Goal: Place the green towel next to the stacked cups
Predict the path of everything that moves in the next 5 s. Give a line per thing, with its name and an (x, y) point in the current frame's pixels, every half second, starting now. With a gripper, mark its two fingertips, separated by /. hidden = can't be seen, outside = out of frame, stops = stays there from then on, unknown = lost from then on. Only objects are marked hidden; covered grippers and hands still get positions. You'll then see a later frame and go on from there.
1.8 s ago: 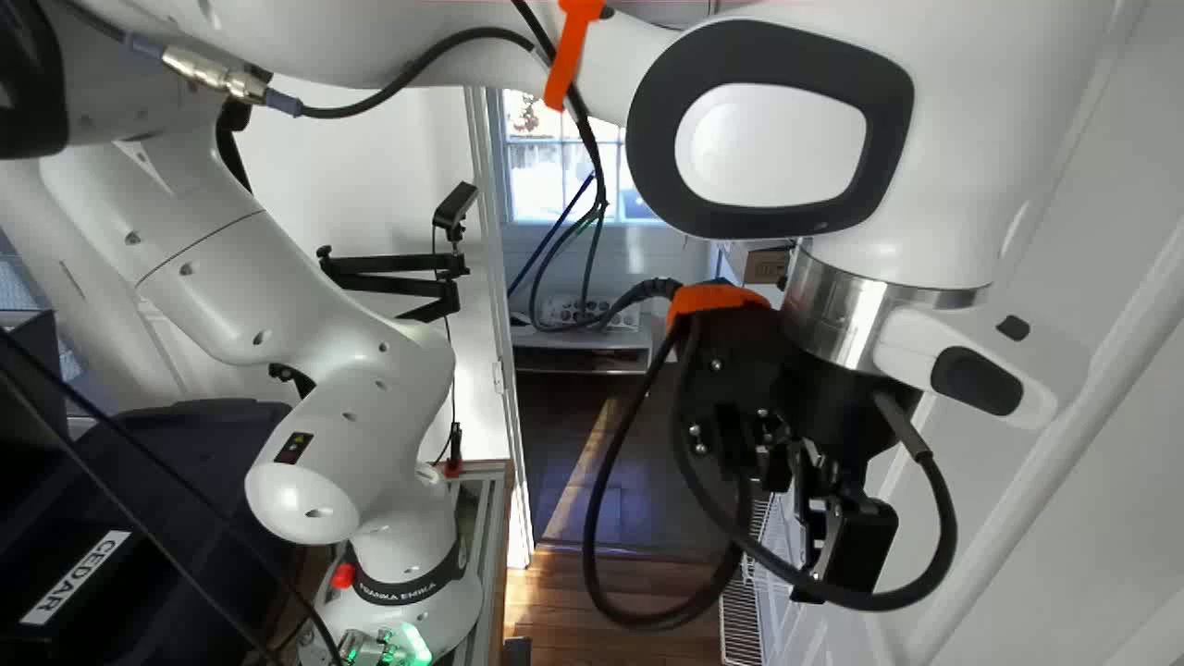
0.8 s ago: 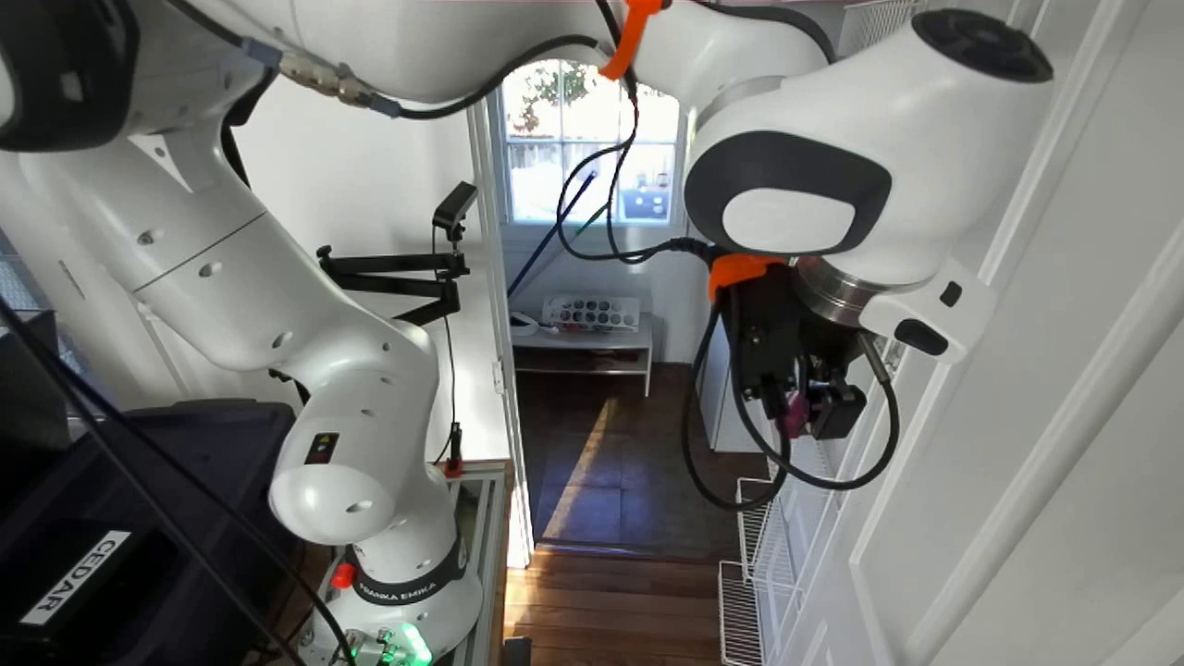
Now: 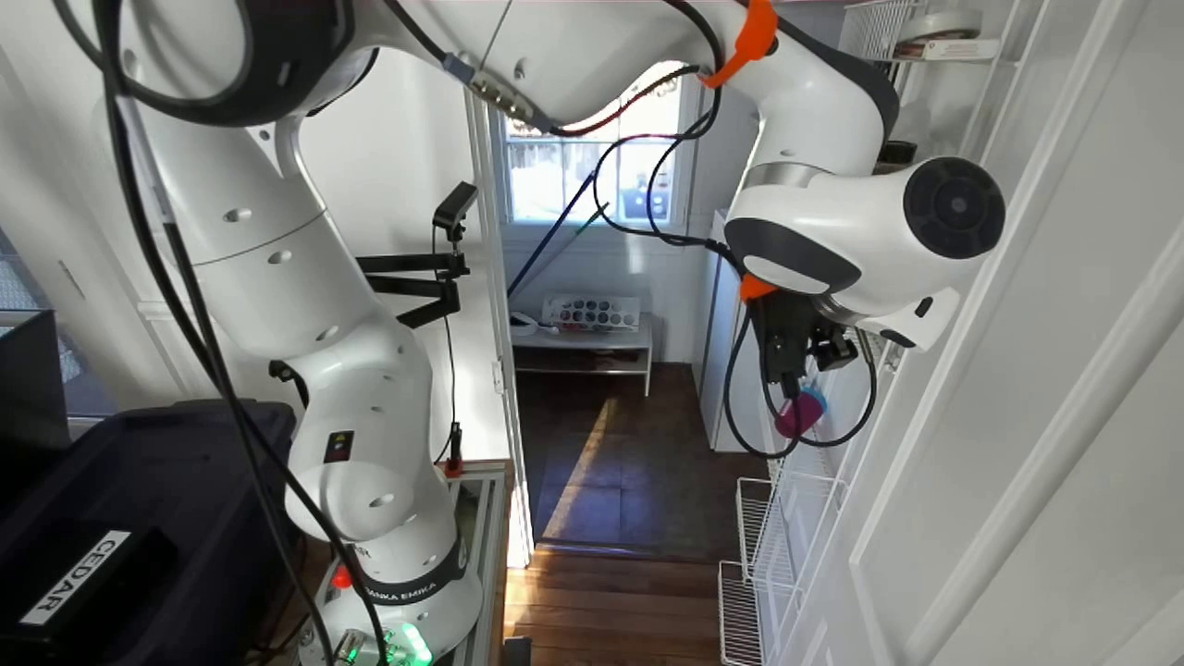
gripper: (811, 353)/(793, 292) (813, 339)/(797, 278) (809, 306)/(804, 244) (808, 302)/(803, 242) (828, 301)/(817, 242) (837, 296)/(828, 255) (835, 310)/(823, 257) (831, 299)/(826, 276) (831, 279)/(831, 274) (823, 254)/(822, 248) (797, 257)/(797, 251)

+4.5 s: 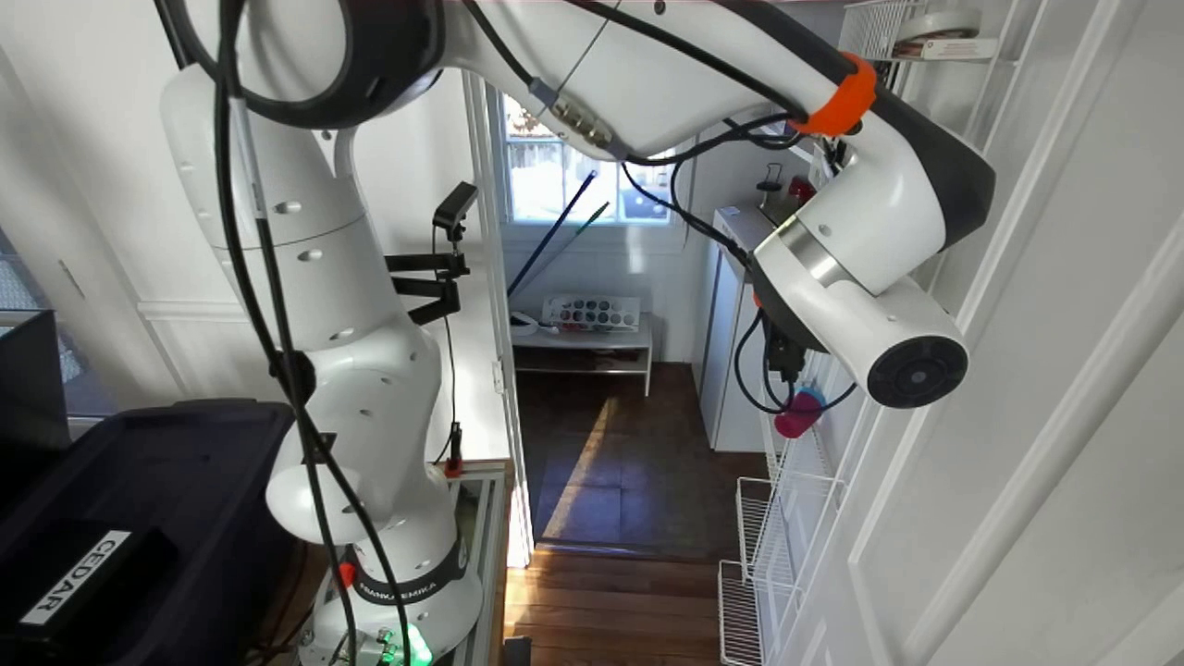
green towel: hidden hidden hidden (680, 319) (678, 342) (694, 407) (706, 450) (716, 451) (730, 451) (753, 444) (776, 437)
gripper: (824, 255)/(823, 249) (800, 257)/(800, 250) (753, 237)/(754, 230) (692, 215)/(693, 207) (681, 259)/(682, 252) (702, 344)/(704, 338) (713, 379)/(715, 374) (717, 381)/(718, 375) (736, 383)/(736, 377) (768, 379)/(768, 375) (791, 375)/(790, 371)

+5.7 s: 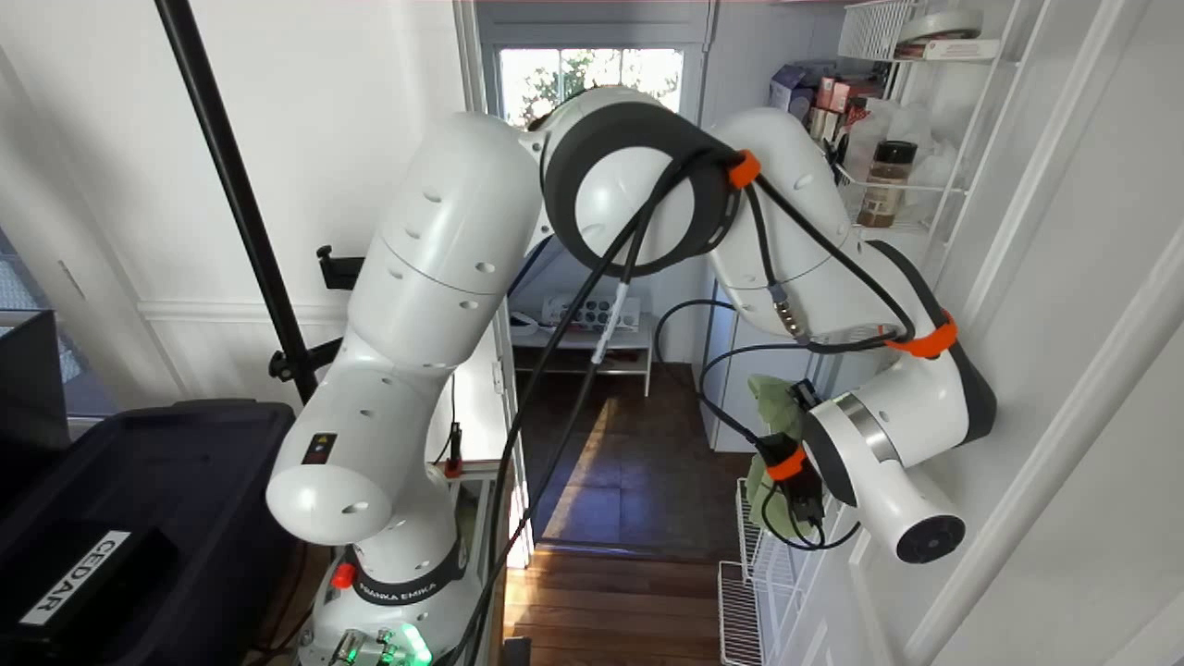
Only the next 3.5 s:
green towel: (783, 459) (779, 471) (782, 480) (784, 486) stops
gripper: (793, 396)/(791, 392) (801, 411)/(799, 407) (807, 424)/(805, 419) (814, 431)/(804, 403) (817, 444)/(808, 394) (822, 454)/(816, 400) (805, 458)/(796, 397) (762, 424)/(754, 359)

